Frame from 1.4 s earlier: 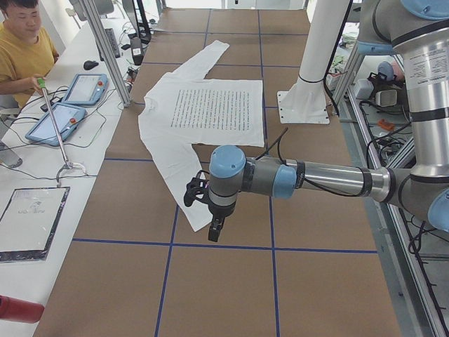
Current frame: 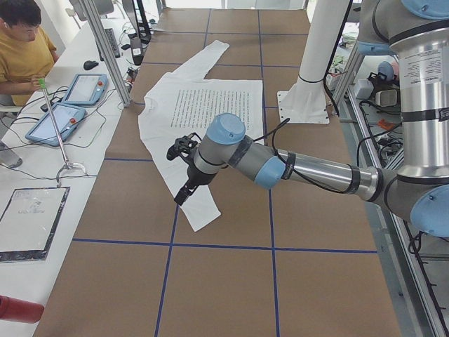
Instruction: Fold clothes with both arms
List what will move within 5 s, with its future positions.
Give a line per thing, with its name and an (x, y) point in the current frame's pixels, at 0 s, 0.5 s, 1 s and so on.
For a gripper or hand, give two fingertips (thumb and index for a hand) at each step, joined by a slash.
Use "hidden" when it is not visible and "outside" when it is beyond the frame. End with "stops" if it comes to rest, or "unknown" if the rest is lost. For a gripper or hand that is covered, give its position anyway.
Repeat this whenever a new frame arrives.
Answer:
hand on the left: (41, 80)/(42, 88) outside outside outside outside outside outside outside (41, 72)/(42, 75) (31, 67)/(33, 71) (26, 66)/(28, 71)
hand on the right: outside outside outside outside outside outside outside outside (35, 69)/(39, 75) (24, 65)/(29, 71) (20, 64)/(25, 71)
robot's left gripper: (169, 196)/(186, 179) (164, 193)/(181, 175) (169, 199)/(185, 180) (175, 201)/(190, 182) (175, 201)/(191, 182) (175, 201)/(191, 182) (175, 201)/(191, 182) (176, 201)/(191, 182) (177, 204)/(191, 185) stops
robot's right gripper: outside (218, 3)/outside (217, 14)/(217, 9) (218, 32)/(221, 27) (221, 42)/(224, 38) (223, 46)/(225, 42) (224, 47)/(226, 44) (224, 46)/(224, 45) (216, 38)/(216, 38) (195, 38)/(195, 38) (188, 46)/(188, 46)

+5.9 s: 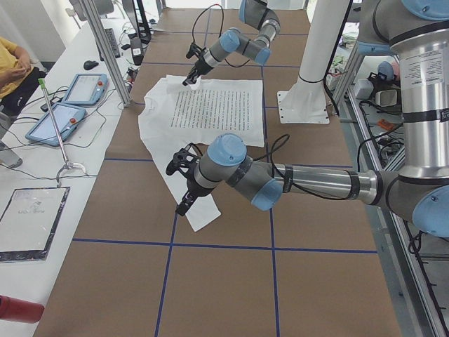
robot's left gripper: (180, 211)/(194, 191) (184, 216)/(198, 195) (185, 217)/(198, 196) (174, 202)/(190, 183) (178, 193)/(194, 175) (192, 207)/(204, 189) (200, 216)/(210, 199) (209, 215)/(219, 200) (212, 216)/(220, 204) (213, 216)/(220, 206) (216, 211)/(216, 210)
robot's right gripper: (186, 89)/(186, 89) (195, 105)/(195, 105) (197, 111)/(199, 105) (186, 96)/(192, 85) (185, 63)/(190, 55) (195, 33)/(196, 25) (202, 15)/(201, 7) stops

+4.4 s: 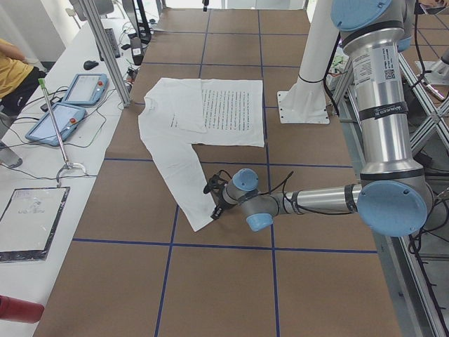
white long-sleeved printed shirt: (195, 131) (195, 131) (195, 128) (195, 125) (196, 120) (198, 115) (199, 113) stops
robot's left gripper: (213, 216)/(220, 205) (216, 212)/(217, 211) (211, 197)/(211, 197) (187, 162)/(188, 162) (175, 116)/(175, 115) (181, 87)/(181, 87) (188, 71)/(188, 70) (202, 67)/(202, 67) (206, 71)/(208, 69) (198, 81)/(207, 71) (194, 94)/(204, 82)
robot's right gripper: (205, 12)/(204, 5) (205, 12)/(204, 5) (205, 12)/(204, 5) (204, 12)/(203, 5) (204, 12)/(203, 5) (204, 12)/(203, 5) (204, 12)/(203, 5) (204, 13)/(203, 5) (204, 12)/(203, 5) (203, 17)/(203, 10) (202, 37)/(204, 30)

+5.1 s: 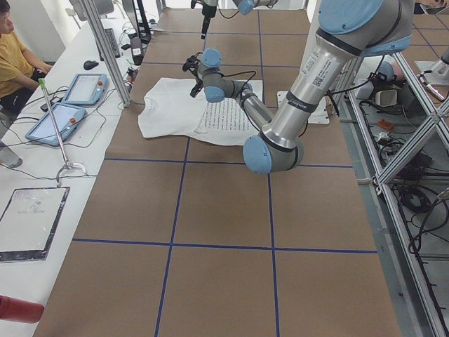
robot's left gripper: (195, 97)/(205, 85) (209, 119)/(218, 106) (230, 143)/(236, 129) (246, 149)/(250, 136) (255, 148)/(257, 139) (257, 147)/(259, 140) (256, 142)/(257, 142) (257, 130)/(257, 130) (260, 124)/(260, 124) stops
robot's right gripper: (204, 41)/(206, 33) (226, 57)/(229, 51) (248, 64)/(250, 57) (251, 64)/(253, 58) (251, 64)/(254, 58) (252, 65)/(254, 58) (253, 66)/(255, 59) (257, 72)/(259, 65) (259, 79)/(260, 73) (259, 83)/(260, 78) (259, 84)/(260, 79)

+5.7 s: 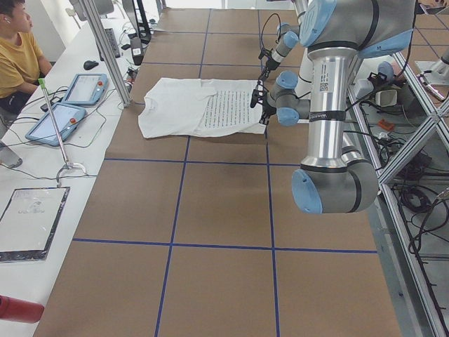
white long-sleeved printed shirt: (201, 108) (204, 106) (207, 104) (212, 101) (219, 98) (213, 99) (207, 101) (202, 103) (200, 104) stops
robot's left gripper: (260, 122)/(260, 122) (260, 122)/(260, 122) (260, 120)/(260, 120) (268, 104)/(268, 104) (265, 86)/(265, 86) (230, 87)/(230, 87) (198, 93)/(198, 93) (177, 106)/(177, 106) (168, 121)/(168, 121) (167, 126)/(168, 125) (173, 127)/(179, 119)
robot's right gripper: (258, 84)/(259, 80) (258, 82)/(258, 81) (257, 73)/(257, 73) (261, 48)/(262, 47) (258, 36)/(258, 36) (237, 32)/(237, 31) (214, 40)/(214, 40) (198, 54)/(198, 53) (192, 63)/(192, 62) (190, 62)/(190, 61) (188, 65)/(192, 56)

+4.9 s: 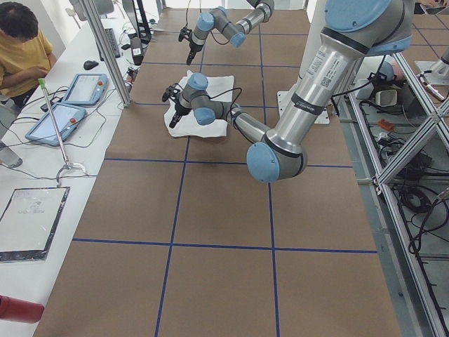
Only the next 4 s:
white long-sleeved printed shirt: (199, 106) (199, 106) (199, 106) (199, 107) (200, 109) (198, 112) (187, 123) (176, 134) (173, 139)
hand on the left: (44, 69)/(48, 74) (45, 69)/(49, 73) (45, 68)/(49, 72) (39, 62)/(44, 64) (32, 53)/(37, 52) (25, 45)/(30, 41) (21, 39)/(25, 35) (17, 34)/(19, 29) (9, 26)/(11, 20)
hand on the right: outside outside outside outside outside (30, 47)/(33, 42) (26, 41)/(28, 36) (23, 36)/(23, 30) (17, 28)/(15, 22)
robot's left gripper: (172, 127)/(176, 120) (197, 134)/(204, 121) (215, 137)/(219, 126) (217, 136)/(220, 128) (218, 131)/(218, 131) (209, 137)/(209, 137) (163, 150)/(163, 150) (134, 148)/(134, 148) (131, 146)/(140, 139)
robot's right gripper: (188, 65)/(192, 56) (188, 64)/(193, 54) (188, 64)/(193, 54) (188, 64)/(193, 54) (188, 64)/(193, 54) (189, 65)/(194, 55) (193, 68)/(197, 59) (196, 70)/(200, 61) (195, 77)/(202, 69)

